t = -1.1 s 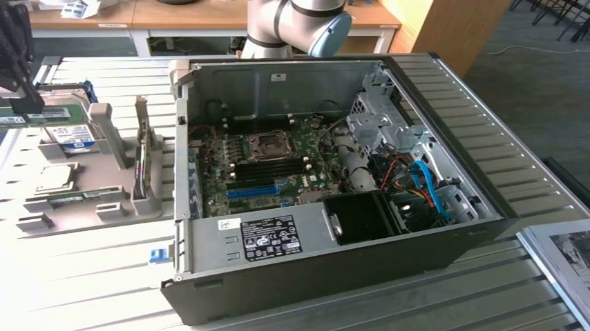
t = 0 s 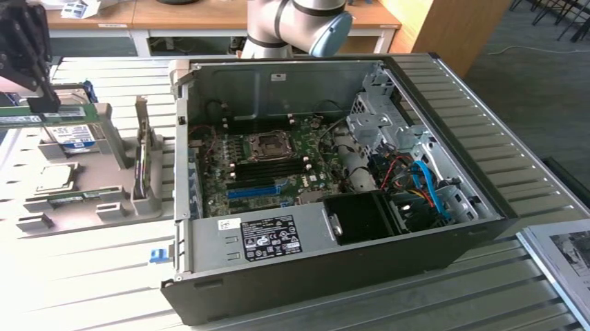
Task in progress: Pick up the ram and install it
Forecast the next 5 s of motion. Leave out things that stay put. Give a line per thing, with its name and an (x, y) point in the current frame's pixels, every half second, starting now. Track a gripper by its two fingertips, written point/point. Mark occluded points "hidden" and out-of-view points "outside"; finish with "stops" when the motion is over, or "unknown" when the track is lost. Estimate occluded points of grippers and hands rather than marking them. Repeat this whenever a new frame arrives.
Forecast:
green RAM stick: (30, 116) (37, 116) (44, 115) (51, 115) (58, 115) (66, 114) (74, 114) (82, 113) (90, 113) (98, 113) (106, 113)
black robot gripper: (44, 112)/(47, 108) (52, 112)/(54, 107) (59, 112)/(62, 107) (67, 112)/(69, 107) (74, 111)/(77, 107) (83, 111)/(85, 106) (92, 110)/(94, 106) (101, 110)/(103, 105) (109, 109)/(111, 105) (117, 109)/(119, 104) (124, 108)/(126, 104)

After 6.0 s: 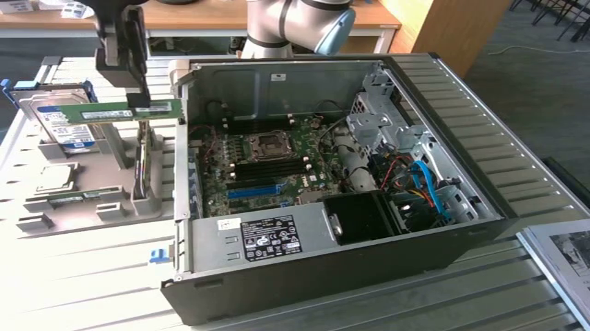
green RAM stick: (121, 111) (133, 111) (145, 110) (157, 109) (169, 108) (180, 108) (192, 107) (203, 107) (215, 106) (226, 106) (235, 105)
black robot gripper: (139, 108)/(141, 103) (150, 107)/(152, 102) (162, 106)/(163, 102) (173, 106)/(174, 101) (185, 105)/(186, 100) (197, 104)/(198, 99) (209, 104)/(210, 99) (221, 103)/(222, 98) (232, 103)/(233, 98) (243, 102)/(243, 97) (253, 102)/(253, 97)

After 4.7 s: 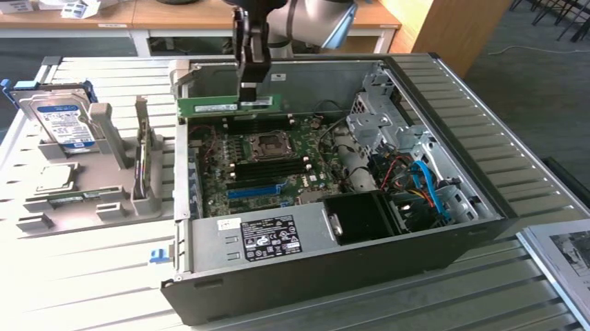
green RAM stick: (230, 106) (239, 105) (249, 105) (258, 105) (264, 104) (267, 105) (267, 107) (267, 109) (267, 111) stops
black robot gripper: (247, 102)/(247, 97) (258, 101)/(258, 97) (268, 101)/(268, 96) (277, 100)/(277, 96) (283, 100)/(283, 95) (287, 100)/(287, 96) (286, 102)/(286, 98) (286, 104)/(286, 100) (286, 107)/(286, 102) stops

